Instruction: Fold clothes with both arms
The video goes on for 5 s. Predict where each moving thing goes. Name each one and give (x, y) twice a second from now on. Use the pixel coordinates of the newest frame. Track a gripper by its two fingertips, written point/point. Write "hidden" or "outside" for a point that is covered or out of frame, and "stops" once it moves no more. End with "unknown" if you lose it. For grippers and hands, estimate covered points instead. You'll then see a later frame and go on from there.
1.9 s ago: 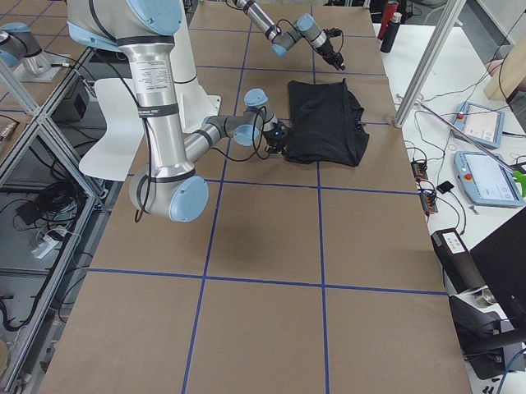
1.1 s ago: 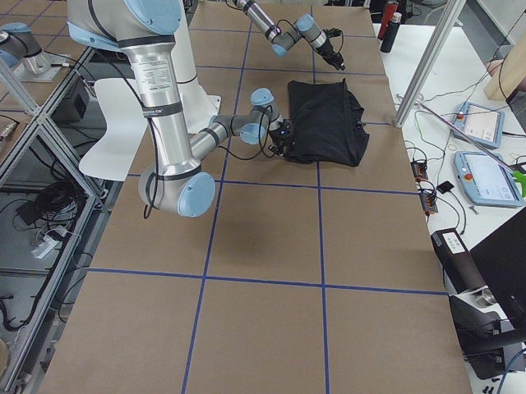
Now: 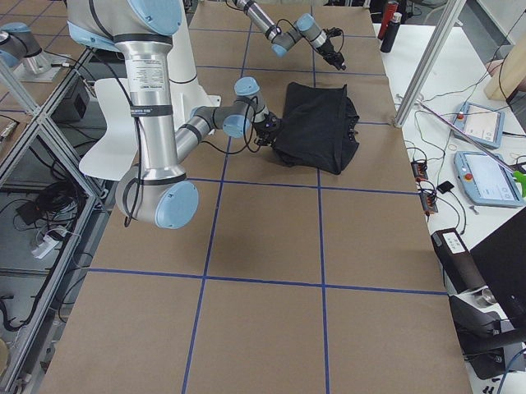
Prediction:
black garment: (317, 126) (295, 132) (274, 137) (269, 139) (269, 139) (269, 139) (269, 139) (269, 139) (269, 139) (275, 133) (282, 126)
robot's left gripper: (339, 69)/(343, 69) (339, 67)/(344, 66) (328, 66)/(333, 64) (304, 72)/(309, 72) (286, 84)/(291, 85) (281, 88)/(286, 90) (280, 89)/(285, 91) (279, 90)/(283, 92) (280, 91)/(282, 92) (281, 89)/(281, 89) (301, 78)/(301, 78)
robot's right gripper: (273, 147)/(273, 147) (223, 142)/(223, 142) (200, 128)/(194, 134) (232, 109)/(218, 122) (267, 98)/(252, 112) (273, 99)/(258, 114) (275, 100)/(259, 114) (275, 99)/(260, 114) stops

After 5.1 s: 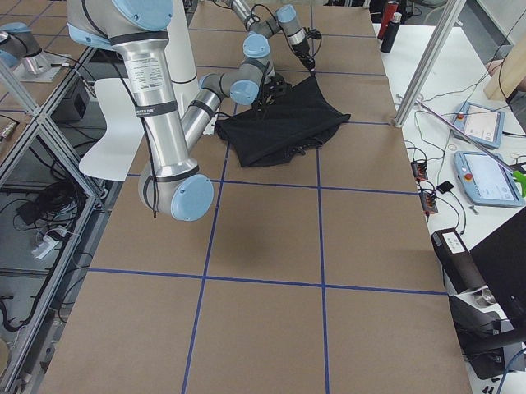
black garment: (284, 124) (292, 123) (299, 122) (306, 122) stops
robot's left gripper: (313, 75)/(313, 75) (348, 81)/(348, 81) (358, 85)/(359, 86) (350, 77)/(354, 79) (336, 65)/(339, 66) (331, 61)/(334, 62) stops
robot's right gripper: (278, 96)/(263, 111) (281, 96)/(265, 110) (284, 94)/(268, 109) (284, 93)/(270, 109) (263, 105)/(260, 120) (252, 120)/(256, 127) (250, 127)/(253, 131) (250, 131)/(254, 134) (252, 134)/(252, 134) (255, 133)/(255, 133) (248, 142)/(248, 142)

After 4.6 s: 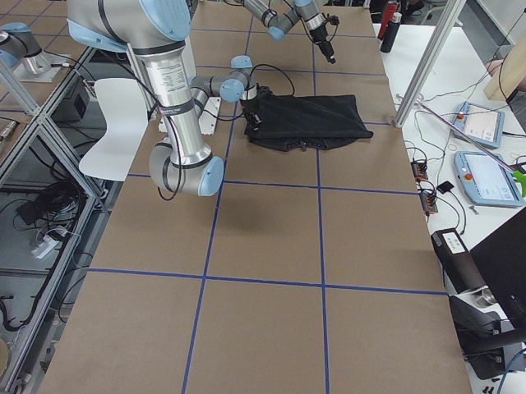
robot's left gripper: (329, 61)/(333, 63) (329, 62)/(333, 63) (329, 62)/(333, 63) (329, 62)/(333, 63) (329, 62)/(333, 63) (329, 62)/(333, 63) (329, 62)/(333, 63) (329, 62)/(333, 63) (329, 62)/(333, 63) (312, 64)/(318, 62) (277, 71)/(283, 69)
robot's right gripper: (255, 134)/(255, 134) (246, 142)/(246, 142) (244, 138)/(245, 140) (248, 130)/(246, 139) (254, 131)/(246, 140) (256, 137)/(247, 145) (256, 138)/(247, 146) (253, 142)/(252, 143) (255, 137)/(254, 138) (254, 133)/(253, 134) (247, 133)/(246, 134)

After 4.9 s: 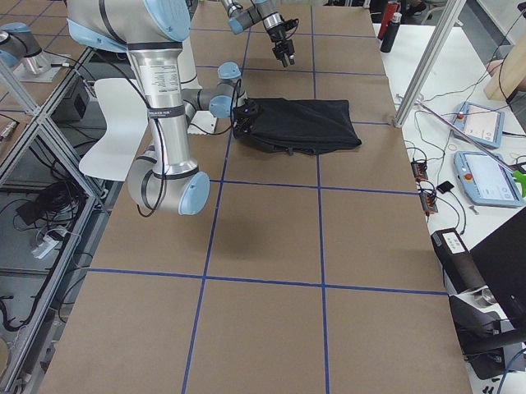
black garment: (298, 126) (296, 126) (295, 126) (295, 126) (294, 126) (293, 125) (290, 124) (284, 124) (283, 124) (289, 124) (296, 125)
robot's left gripper: (285, 67)/(291, 65) (256, 83)/(262, 83) (241, 93)/(246, 94) (237, 97)/(241, 98) (237, 98)/(240, 99) (239, 95)/(239, 95) (236, 79)/(236, 79) (232, 58)/(232, 58) (257, 64)/(257, 64) (283, 75)/(283, 75) (304, 81)/(304, 81)
robot's right gripper: (248, 133)/(248, 134) (245, 133)/(245, 133) (245, 133)/(245, 133) (245, 133)/(244, 133) (245, 132)/(245, 133) (245, 131)/(245, 132) (238, 122)/(237, 122) (232, 109)/(231, 109) (262, 107)/(261, 108) (288, 116)/(287, 116) (307, 127)/(306, 128)

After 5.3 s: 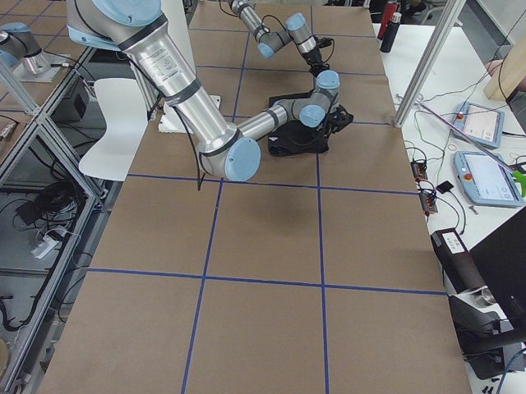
robot's left gripper: (324, 84)/(324, 84) (336, 76)/(344, 76) (330, 71)/(338, 72) (318, 51)/(317, 57) (314, 17)/(308, 24) outside stops
robot's right gripper: (329, 133)/(324, 137) (353, 130)/(339, 143) (347, 135)/(335, 150) (340, 165)/(336, 184) (330, 209)/(331, 233) (309, 249)/(313, 277) (305, 251)/(311, 279) (305, 246)/(308, 273) (305, 237)/(308, 264) stops

